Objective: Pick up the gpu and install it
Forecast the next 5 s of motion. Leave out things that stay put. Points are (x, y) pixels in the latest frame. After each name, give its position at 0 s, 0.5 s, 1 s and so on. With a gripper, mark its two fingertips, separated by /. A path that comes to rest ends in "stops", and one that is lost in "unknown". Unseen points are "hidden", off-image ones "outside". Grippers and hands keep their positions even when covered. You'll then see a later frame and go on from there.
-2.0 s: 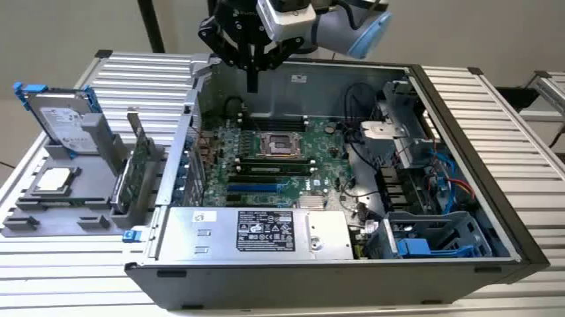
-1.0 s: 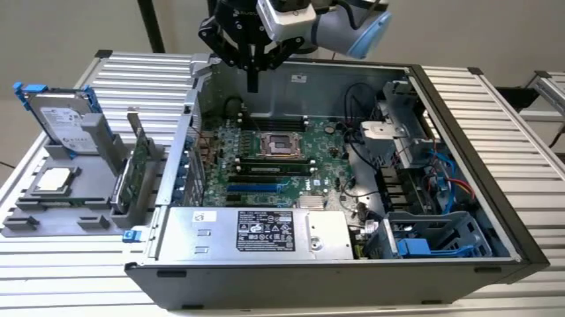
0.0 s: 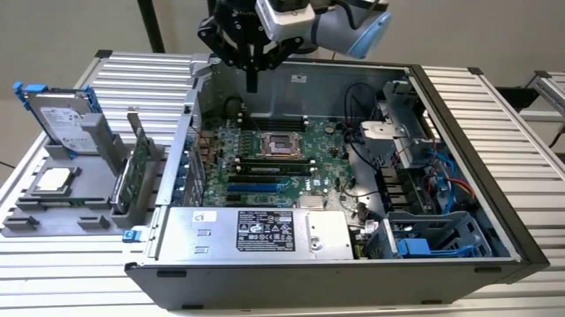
gripper: (252, 88)/(252, 88) (251, 88)/(251, 88) (250, 88)/(250, 88) (249, 89)/(249, 89) (248, 89)/(248, 89) (247, 89)/(247, 89) (246, 89)/(246, 89) (245, 89)/(245, 89) stops

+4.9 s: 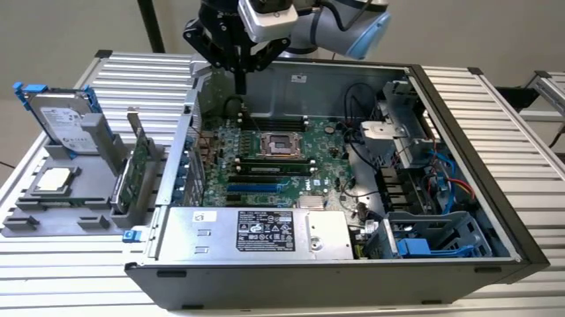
gripper: (241, 90)/(241, 90) (240, 90)/(240, 90) (238, 90)/(238, 90) (237, 91)/(237, 91) (235, 91)/(235, 91) (233, 92)/(233, 92) (231, 92)/(231, 92) (229, 92)/(229, 92) (227, 92)/(227, 92) stops

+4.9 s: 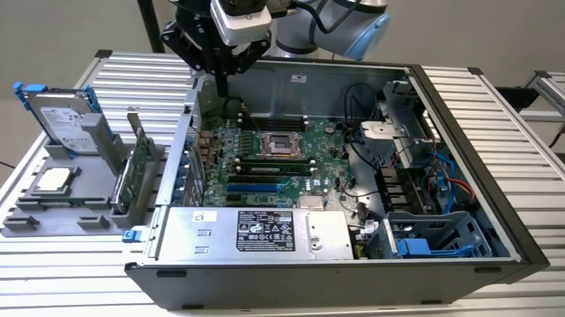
gripper: (224, 93)/(224, 93) (222, 93)/(222, 93) (220, 94)/(220, 94) (218, 94)/(218, 94) (215, 94)/(215, 94) (213, 95)/(213, 95) (211, 95)/(211, 95) (209, 96)/(209, 96) (207, 96)/(207, 96) stops

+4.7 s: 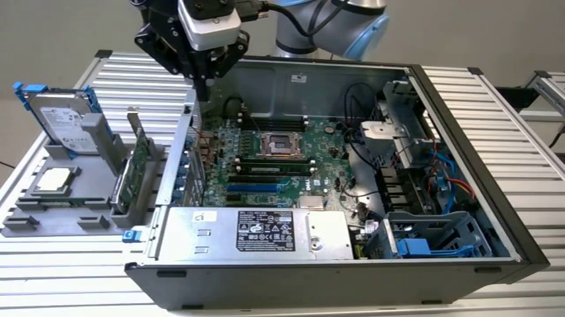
gripper: (204, 97)/(204, 97) (202, 97)/(202, 97) (200, 98)/(200, 98) (198, 98)/(198, 98) (196, 99)/(196, 99) (193, 99)/(193, 99) (191, 99)/(191, 99) (189, 100)/(189, 100) (186, 100)/(186, 100) (183, 101)/(183, 101) (180, 102)/(180, 102)

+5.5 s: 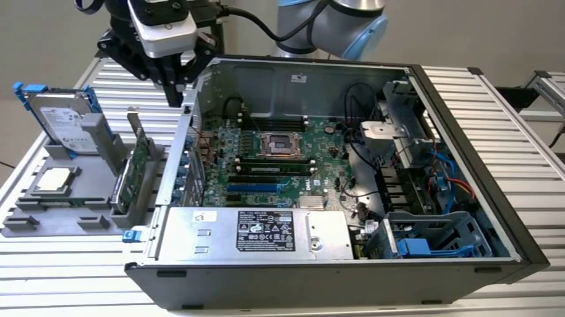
gripper: (177, 103)/(177, 103) (174, 103)/(174, 103) (170, 104)/(170, 104) (167, 105)/(167, 105) (164, 105)/(164, 105) (162, 106)/(162, 106) (159, 106)/(159, 106) (157, 106)/(157, 106) (154, 107)/(154, 107) (151, 107)/(151, 107) (148, 107)/(148, 107)

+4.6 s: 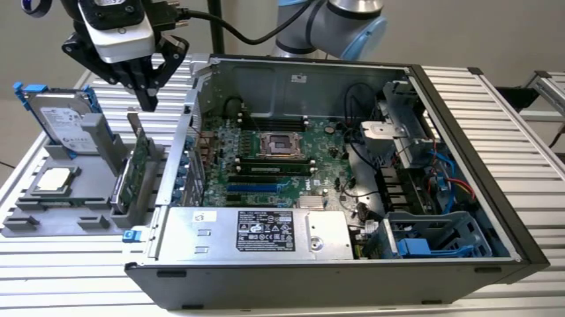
gripper: (151, 107)/(151, 107) (147, 107)/(147, 107) (144, 108)/(144, 108) (141, 108)/(141, 108) (139, 109)/(139, 109) (136, 109)/(136, 109) (133, 110)/(133, 110) (130, 110)/(130, 110) (127, 110)/(127, 110) (124, 111)/(124, 111) (121, 111)/(121, 111)

